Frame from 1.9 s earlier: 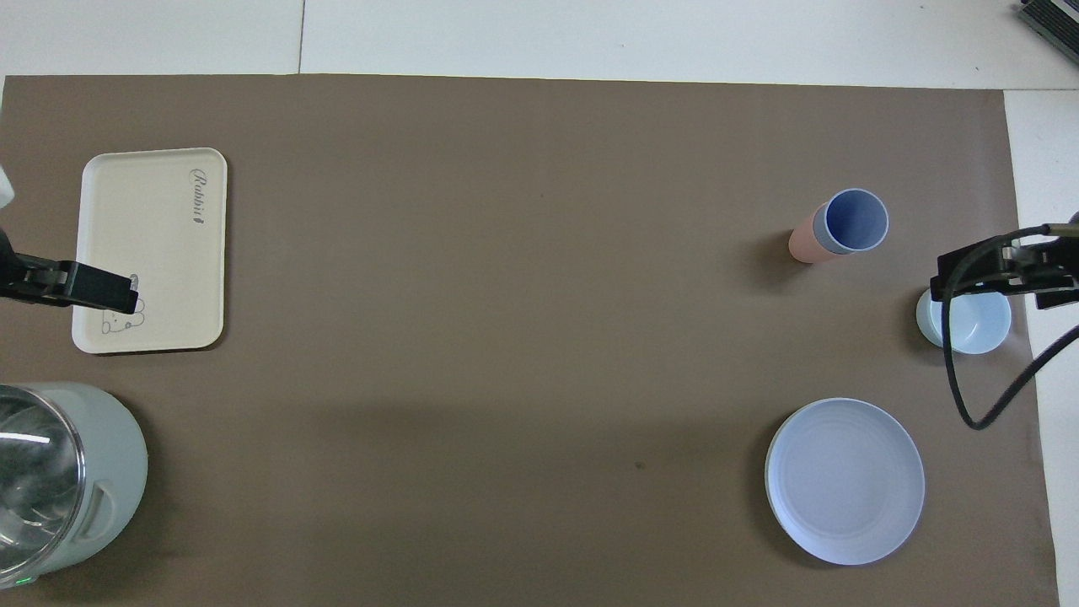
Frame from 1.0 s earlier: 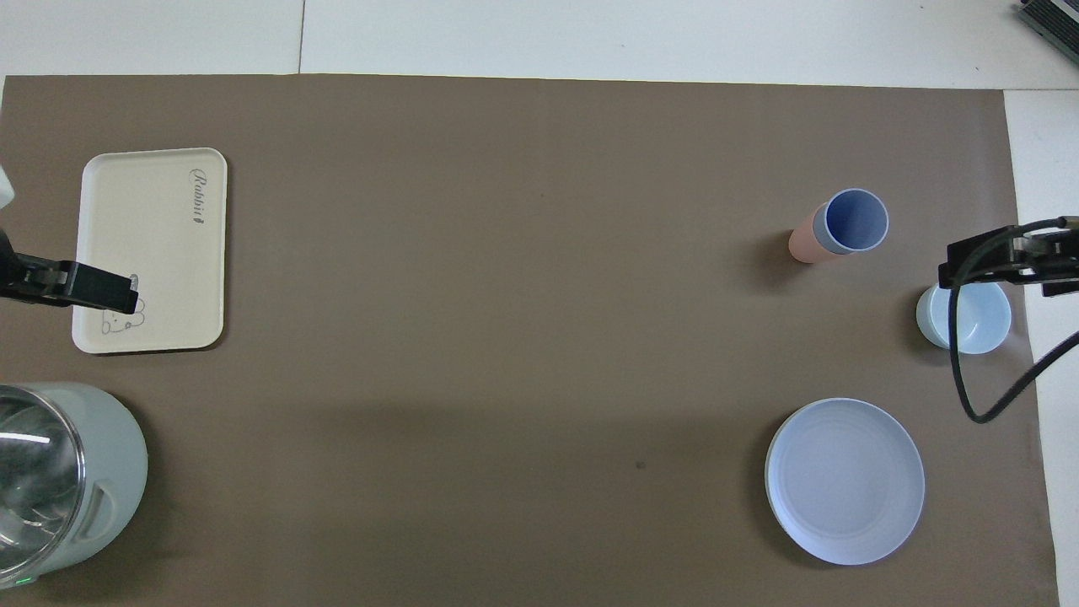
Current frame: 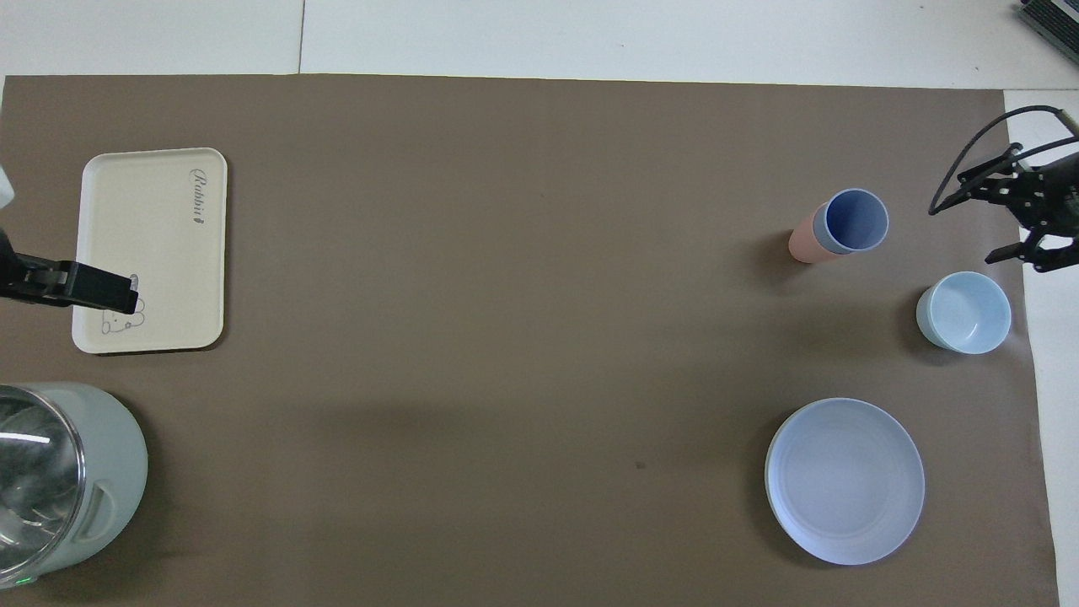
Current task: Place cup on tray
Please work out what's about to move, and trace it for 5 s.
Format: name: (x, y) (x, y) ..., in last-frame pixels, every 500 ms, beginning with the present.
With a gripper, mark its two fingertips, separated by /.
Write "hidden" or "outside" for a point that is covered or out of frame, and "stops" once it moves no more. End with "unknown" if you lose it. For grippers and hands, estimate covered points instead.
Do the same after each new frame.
blue cup: (841, 226) (841, 226) (841, 226) (841, 226) (838, 227) (816, 243) (723, 265) (596, 264) (482, 272) (449, 279) (449, 278)
pink cup: (826, 234) (826, 234) (826, 234) (826, 234) (825, 234) (808, 245) (723, 266) (606, 265) (499, 271) (469, 277) (470, 277)
robot's left gripper: (127, 301)/(33, 292) (127, 301)/(33, 292) (127, 301)/(33, 292) (127, 301)/(33, 292) (127, 301)/(33, 292) (127, 301)/(33, 292) (127, 301)/(33, 292) (136, 299)/(44, 289) (357, 287)/(277, 297) (409, 281)/(343, 303) (434, 287)/(387, 304)
robot's right gripper: (990, 255)/(946, 205) (913, 245)/(884, 196) (868, 258)/(844, 206) (852, 264)/(831, 210) (833, 262)/(816, 207) (811, 274)/(794, 226) (735, 294)/(712, 247) (606, 293)/(592, 238) (479, 310)/(477, 249) (468, 317)/(467, 255) (469, 316)/(467, 254)

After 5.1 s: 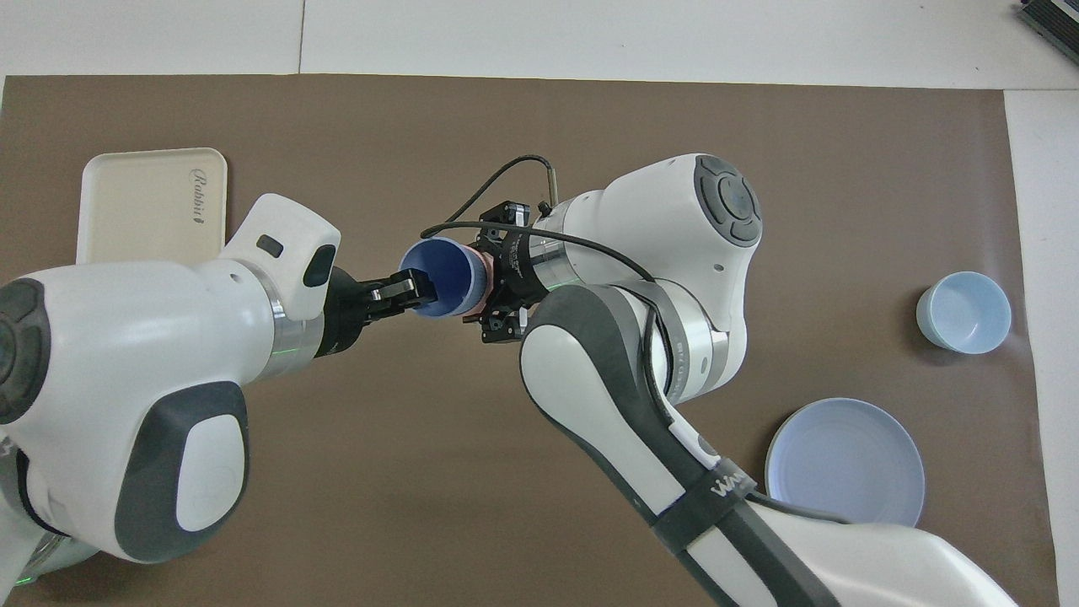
blue cup: (448, 278) (448, 276) (330, 270) (156, 238) (115, 226) (125, 234) (130, 238) (130, 238) hidden hidden (130, 238)
pink cup: (470, 277) (472, 275) (471, 265) (559, 230) (675, 235) (768, 254) (810, 263) (813, 270) stops
robot's left gripper: (431, 288)/(398, 301) (417, 287)/(413, 289) (280, 285)/(276, 287) (75, 252)/(71, 254) (54, 232)/(51, 233) (94, 244)/(88, 245) (90, 218)/(25, 214) (166, 268)/(92, 249) (262, 293)/(185, 283) (212, 272)/(125, 263) (176, 279)/(83, 265)
robot's right gripper: (469, 316)/(468, 254) (470, 314)/(469, 252) (475, 302)/(475, 240) (540, 267)/(547, 210) (696, 264)/(702, 213) (780, 286)/(782, 236) (795, 293)/(796, 244) (812, 306)/(810, 248) (860, 312)/(845, 256) (915, 282)/(873, 238) (904, 291)/(833, 272)

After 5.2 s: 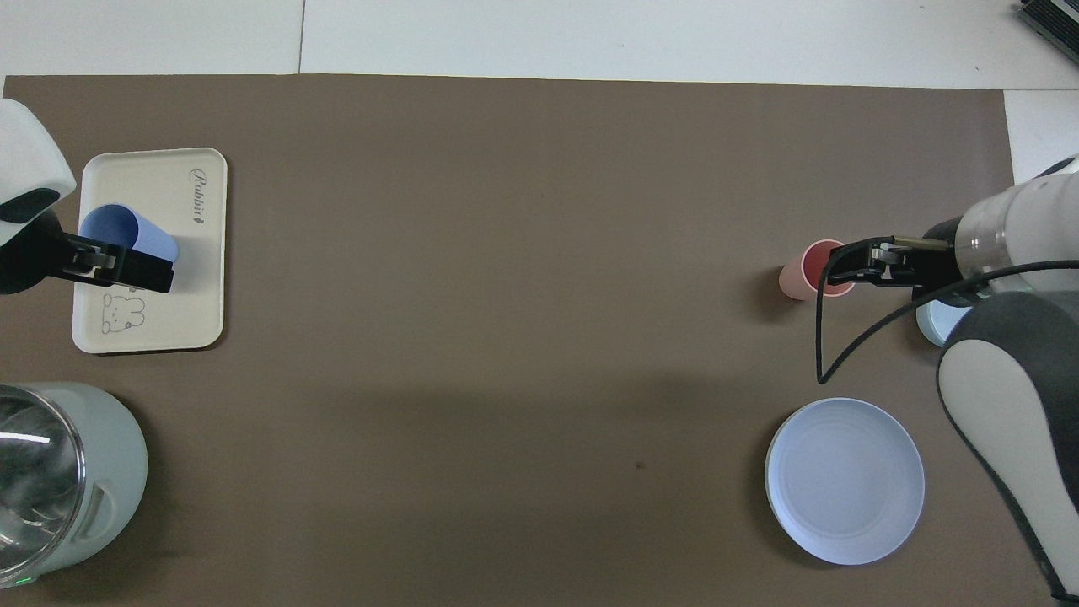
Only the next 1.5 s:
robot's left gripper: (162, 279)/(68, 263) (145, 276)/(51, 265) (147, 283)/(53, 271) (143, 289)/(48, 277)
robot's right gripper: (912, 290)/(833, 276) (973, 271)/(881, 261) (973, 268)/(882, 263) (987, 268)/(896, 261)

